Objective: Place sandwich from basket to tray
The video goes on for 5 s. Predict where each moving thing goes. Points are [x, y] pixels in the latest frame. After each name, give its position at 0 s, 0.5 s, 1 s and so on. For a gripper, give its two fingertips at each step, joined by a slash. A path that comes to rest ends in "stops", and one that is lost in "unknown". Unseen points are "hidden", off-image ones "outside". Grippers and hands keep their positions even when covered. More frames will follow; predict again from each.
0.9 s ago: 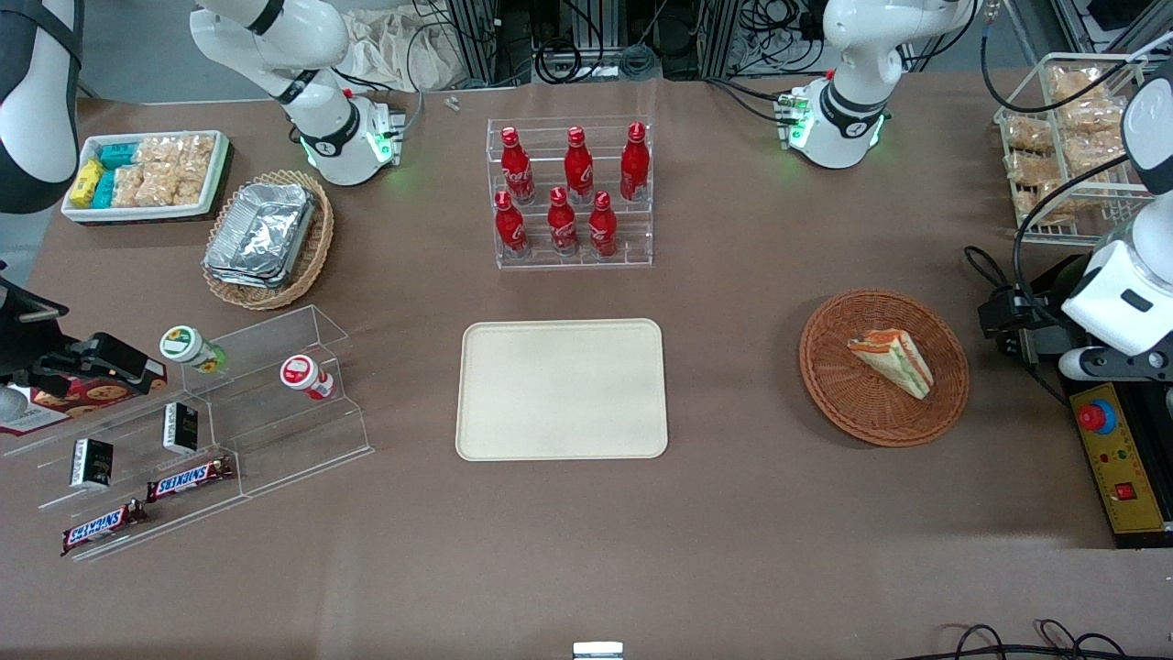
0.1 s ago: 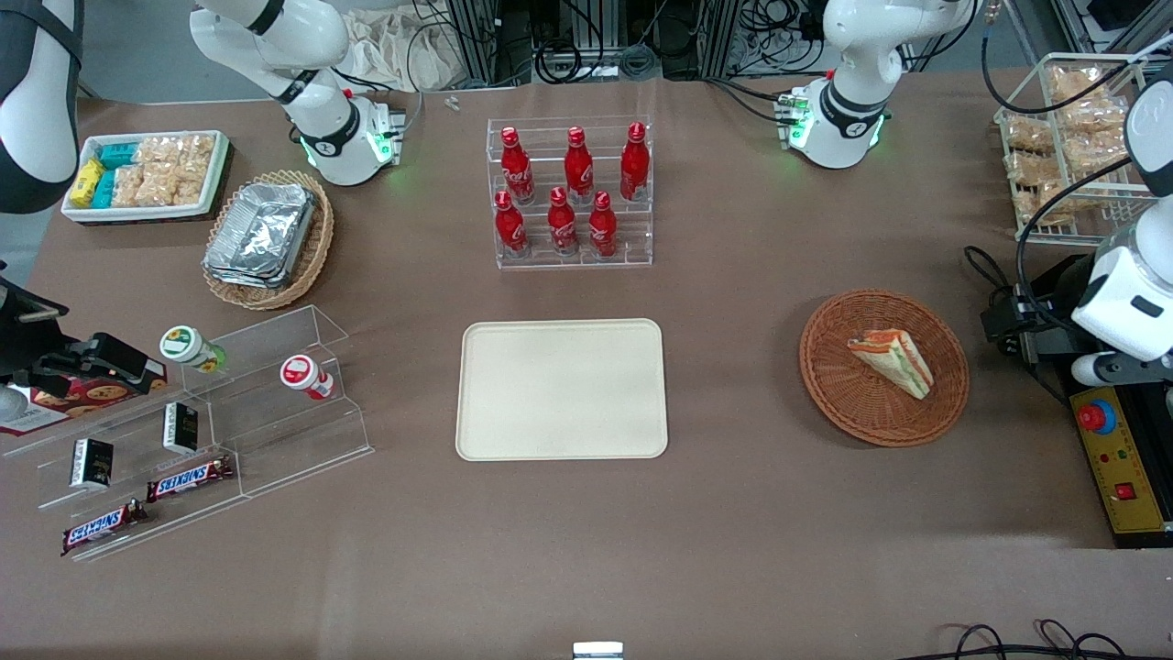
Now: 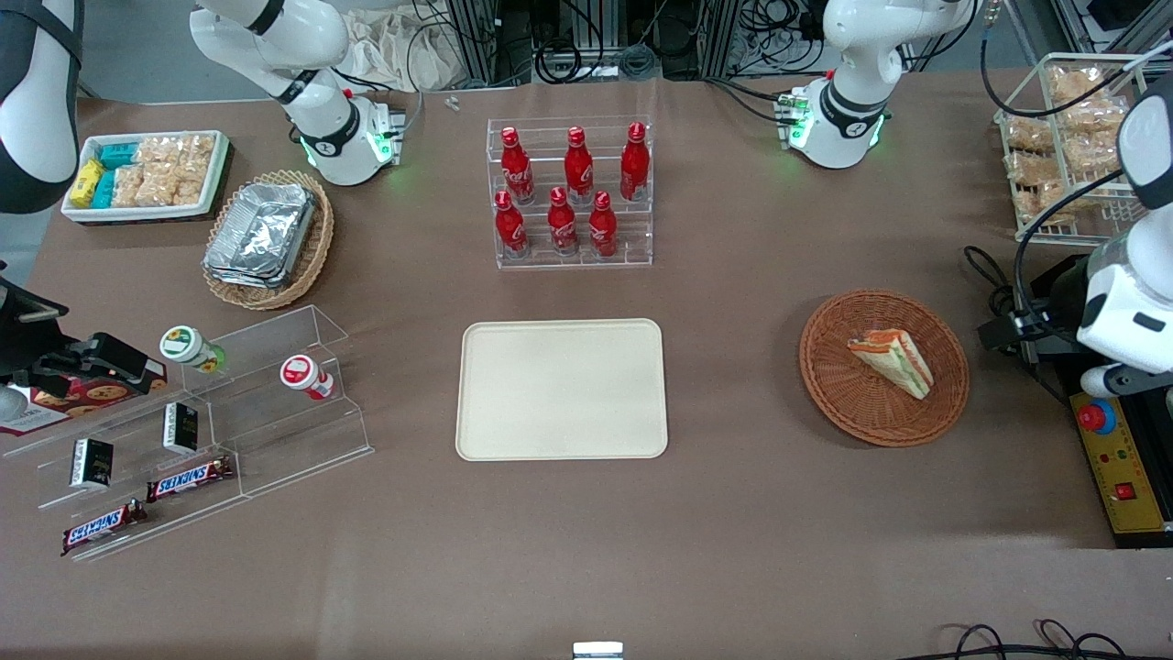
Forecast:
wrapped triangular sandwich: [894, 361] [894, 361] [894, 361] [894, 361] [894, 361] [894, 361] [891, 363] [875, 354] [856, 344] [808, 345] [737, 354]
gripper: [987, 345]/[1056, 328] [938, 379]/[983, 343] [896, 381]/[926, 342] [906, 386]/[929, 345] [897, 390]/[918, 349] [891, 385]/[912, 344] [891, 375]/[899, 356] [897, 372]/[901, 362] [901, 352]/[907, 345] [731, 322]/[740, 320] [643, 345]/[651, 345]

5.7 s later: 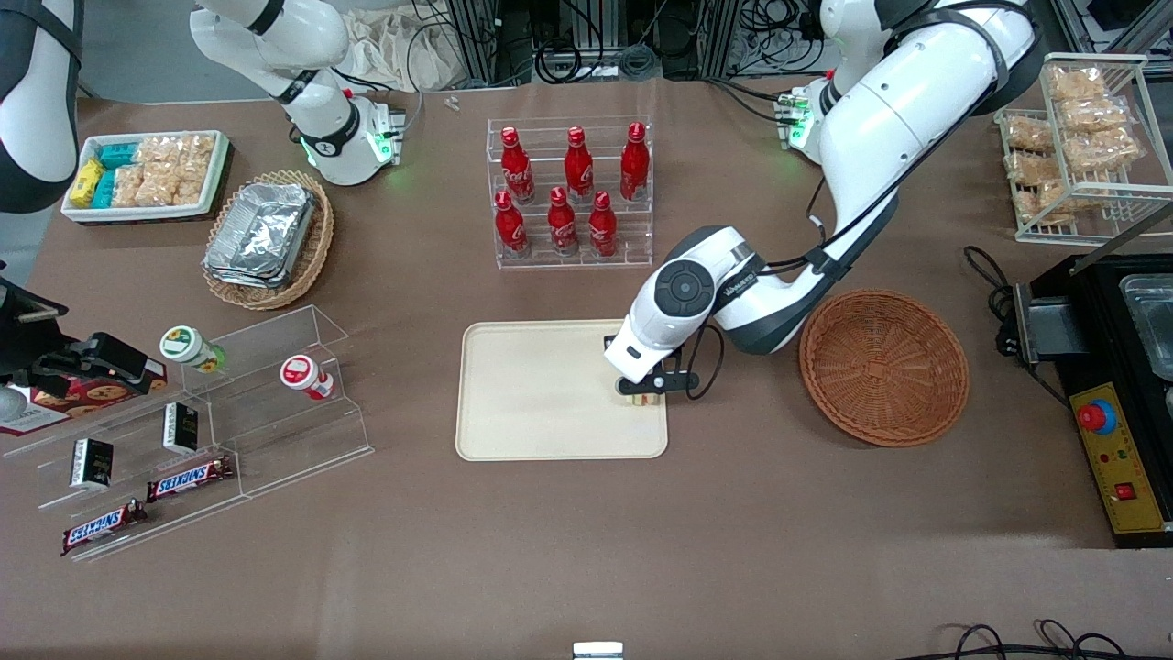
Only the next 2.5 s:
gripper: [630, 354]/[638, 353] [623, 357]/[653, 355] [631, 376]/[683, 369] [698, 367]/[760, 353] [787, 349]/[856, 343] [918, 336]/[994, 342]

